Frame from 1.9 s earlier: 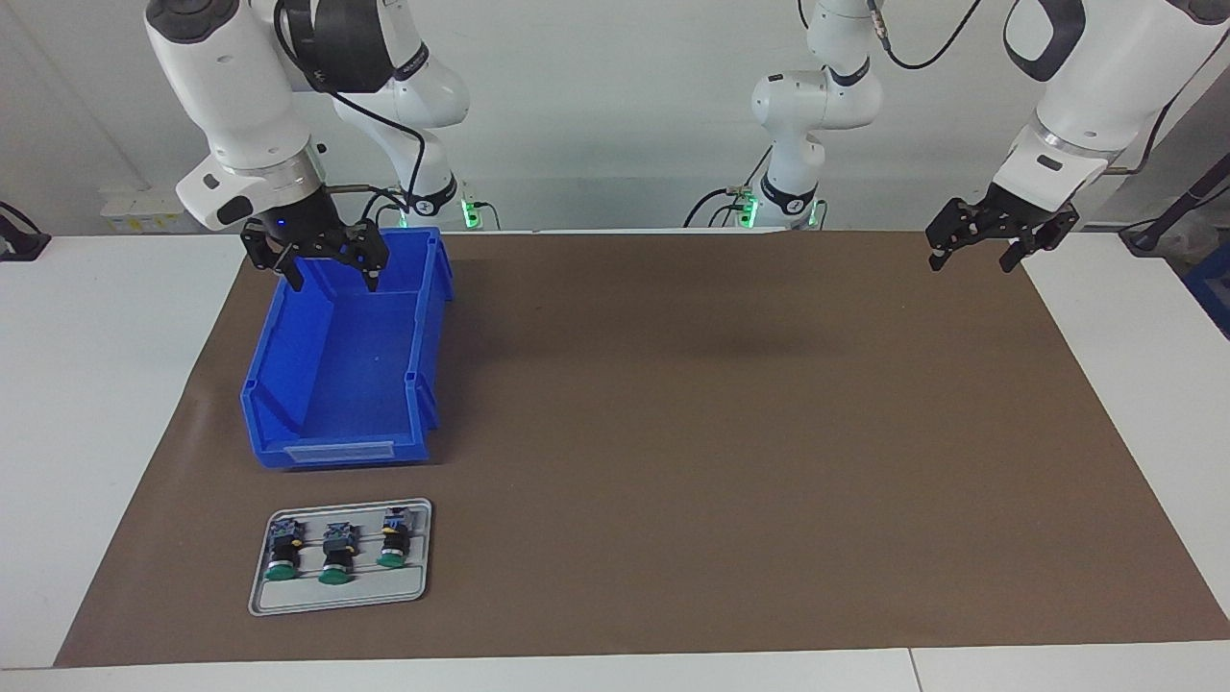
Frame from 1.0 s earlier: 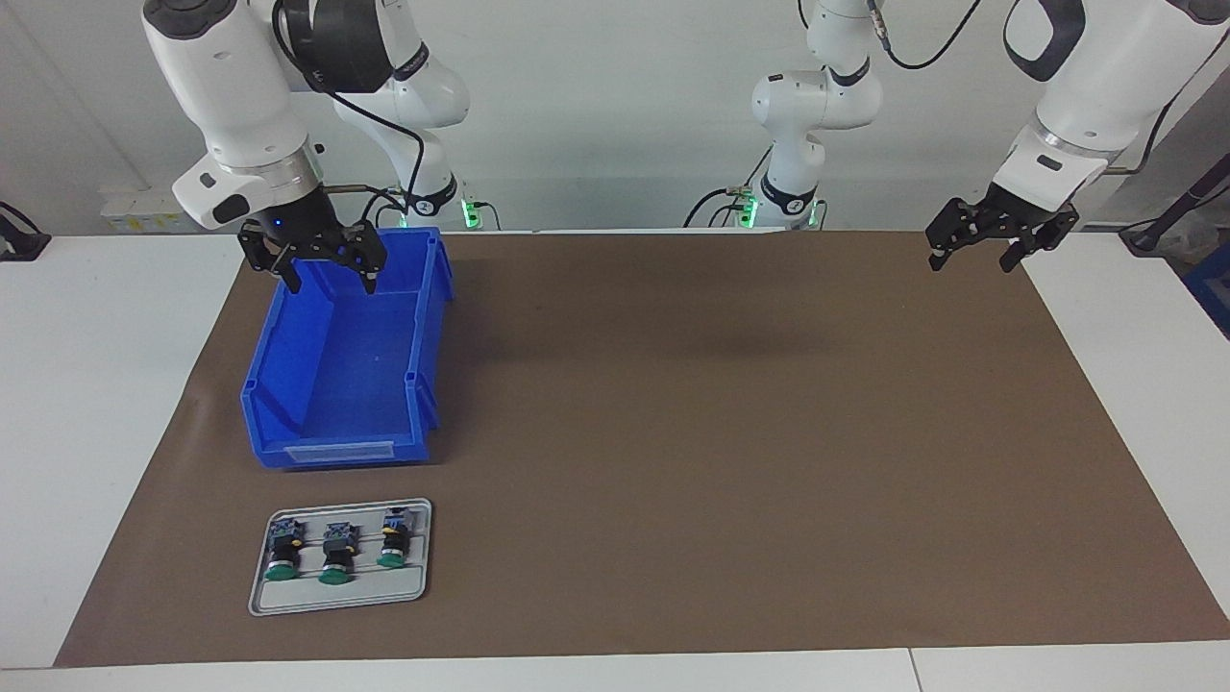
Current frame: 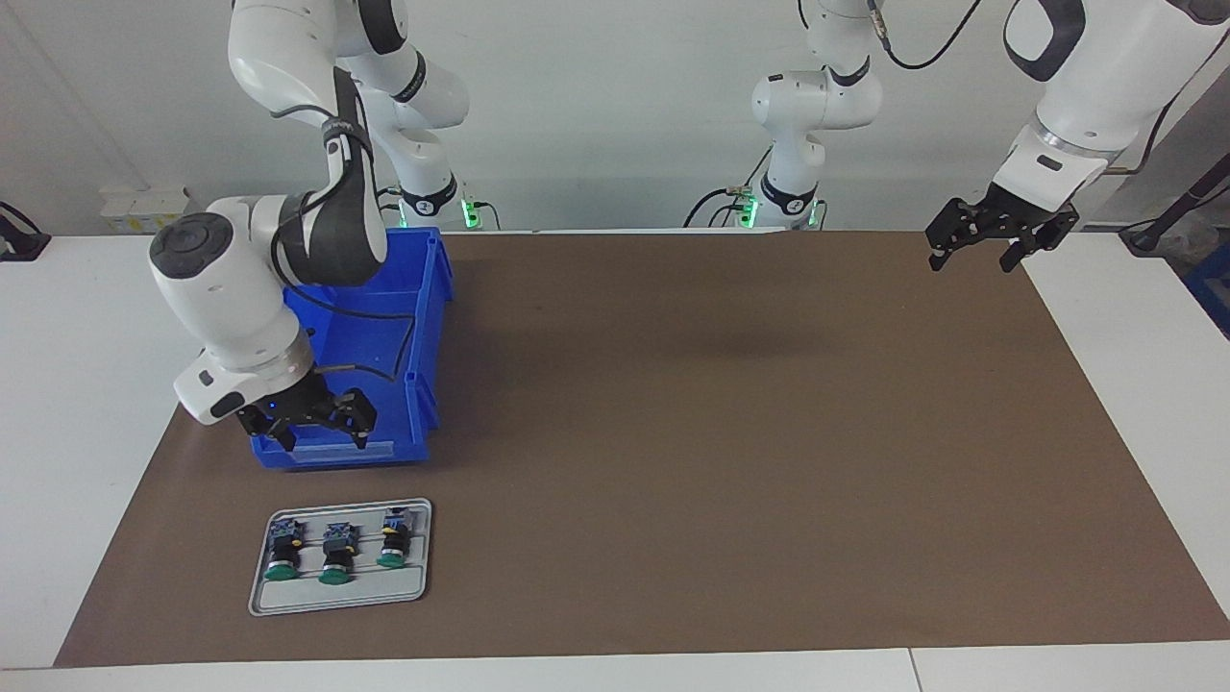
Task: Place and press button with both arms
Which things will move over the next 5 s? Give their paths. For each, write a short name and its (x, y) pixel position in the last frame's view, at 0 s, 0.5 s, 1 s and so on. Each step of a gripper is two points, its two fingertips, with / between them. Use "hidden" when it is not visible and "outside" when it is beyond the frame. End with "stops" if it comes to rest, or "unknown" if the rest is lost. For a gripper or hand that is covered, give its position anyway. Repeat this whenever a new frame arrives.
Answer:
green push button: (338, 554) (338, 554) (338, 554) (338, 554) (338, 554) (324, 554) (333, 526) (426, 499) (549, 460) (612, 439) (644, 422)
robot's right gripper: (295, 443)/(361, 442) (293, 524)/(359, 519) (300, 555)/(364, 546) (293, 555)/(355, 547) (307, 556)/(364, 549) (319, 555)/(347, 551) (317, 530)/(346, 529) (426, 490)/(448, 502) (556, 452)/(567, 472) (614, 434)/(621, 453) (654, 411)/(660, 429)

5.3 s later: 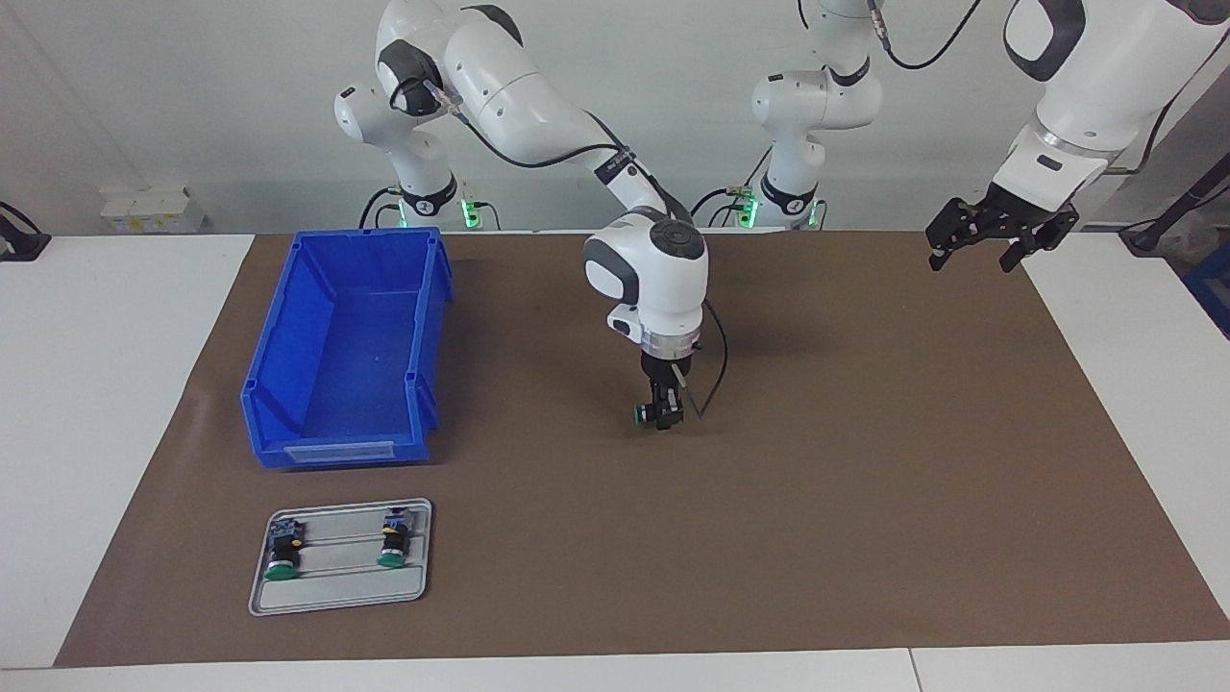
robot's left gripper: (935, 266)/(1001, 266) (935, 266)/(1001, 266) (930, 266)/(996, 267) (902, 269)/(969, 273) (858, 276)/(927, 289) (768, 334)/(828, 359) (698, 367)/(735, 399) (674, 360)/(695, 394) (659, 382)/(675, 418) (642, 382)/(655, 416) (633, 382)/(647, 415)
robot's right gripper: (656, 410)/(661, 428) (656, 409)/(660, 430) (651, 392)/(660, 432) (584, 379)/(599, 420) (489, 359)/(525, 394) (394, 334)/(453, 348) (312, 302)/(381, 306) (280, 280)/(354, 284) (302, 280)/(373, 281) (308, 274)/(376, 279) (307, 268)/(376, 273)

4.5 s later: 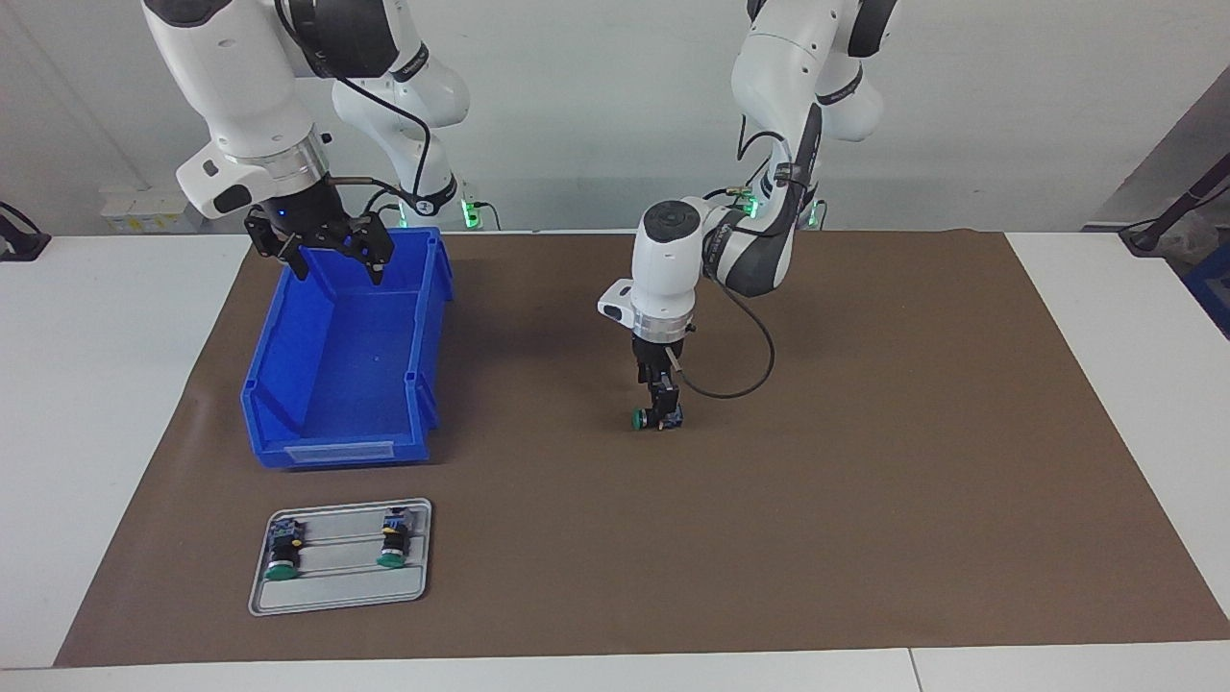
robot's left gripper: (642, 382)/(655, 416) (633, 382)/(647, 415) (630, 384)/(646, 417) (629, 391)/(645, 423) (629, 392)/(643, 424) (624, 387)/(636, 420) (630, 386)/(641, 421) (628, 390)/(639, 424) (627, 397)/(639, 430) stops

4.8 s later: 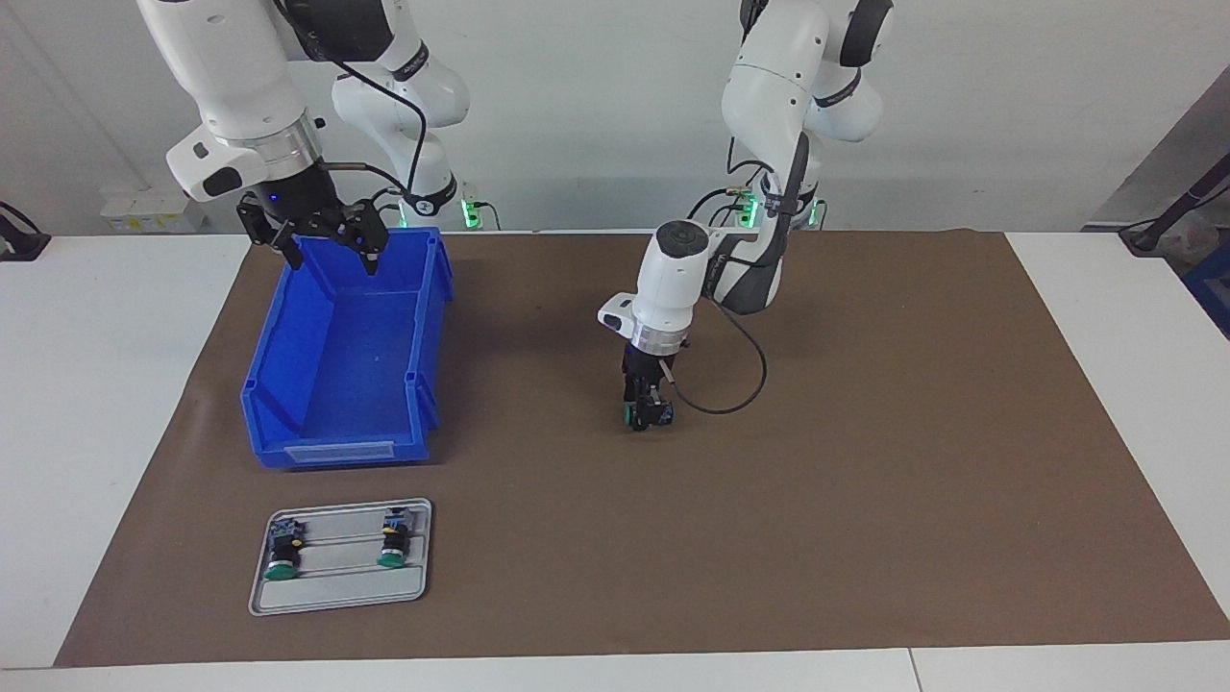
green push button: (648, 413) (660, 419) (672, 426) (741, 433) (801, 433) (849, 429) (868, 413) (840, 401) (795, 393) (759, 389) (732, 387)
robot's left gripper: (627, 401)/(637, 428) (631, 411)/(638, 425) (650, 422)/(658, 436) (725, 438)/(739, 452) (774, 433)/(791, 446) (828, 428)/(844, 444) (847, 414)/(862, 431) (827, 396)/(841, 413) (778, 386)/(790, 403) (739, 386)/(750, 403) (710, 385)/(723, 402)

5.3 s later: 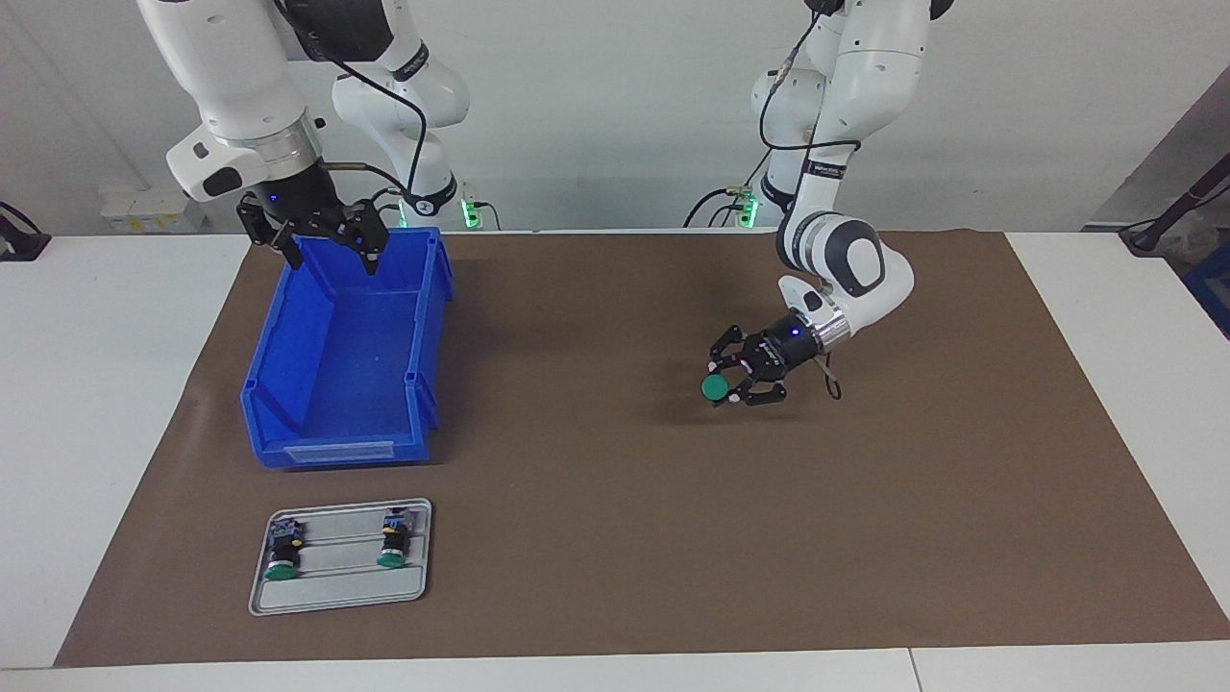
robot's left gripper: (701, 388)/(713, 405) (690, 393)/(701, 410) (680, 395)/(691, 411) (683, 394)/(693, 410) (684, 388)/(695, 404) (677, 375)/(697, 407) (676, 373)/(698, 407) stops

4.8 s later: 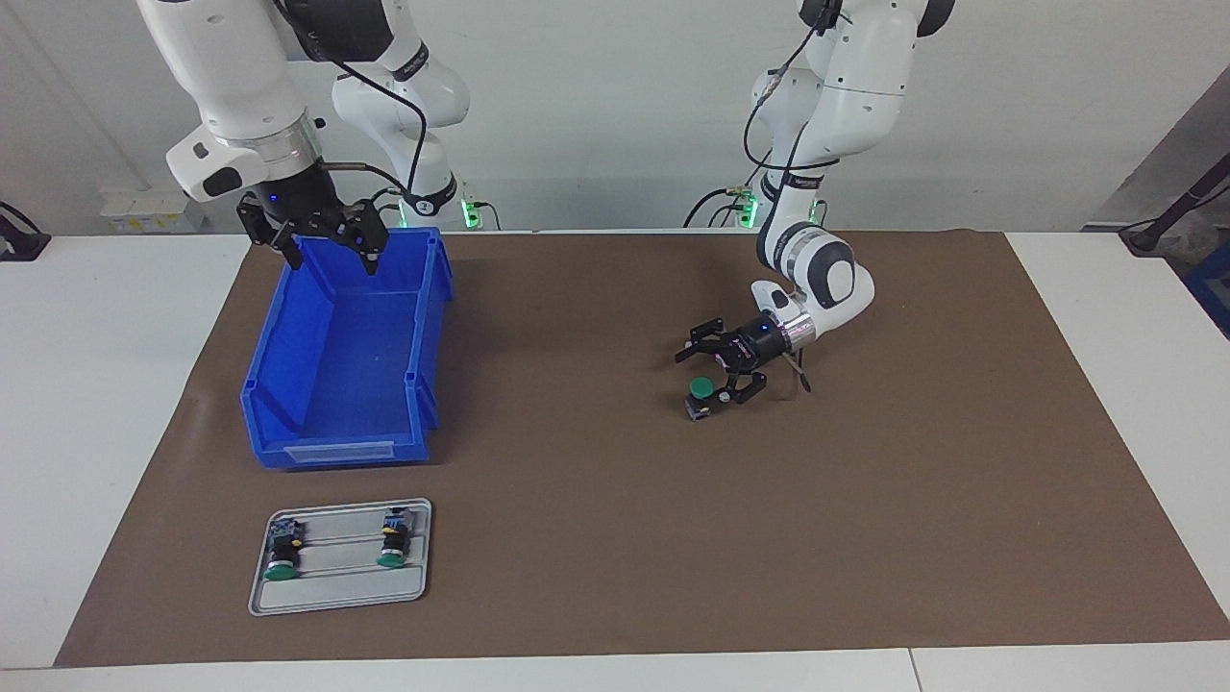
robot's left gripper: (677, 362)/(704, 402) (681, 367)/(709, 405) (683, 368)/(712, 406) (685, 367)/(714, 406) (705, 373)/(741, 409) (747, 374)/(796, 403) (773, 381)/(830, 409) (814, 391)/(858, 420) (925, 393)/(932, 429) (993, 374)/(995, 408) (947, 330)/(1008, 353)

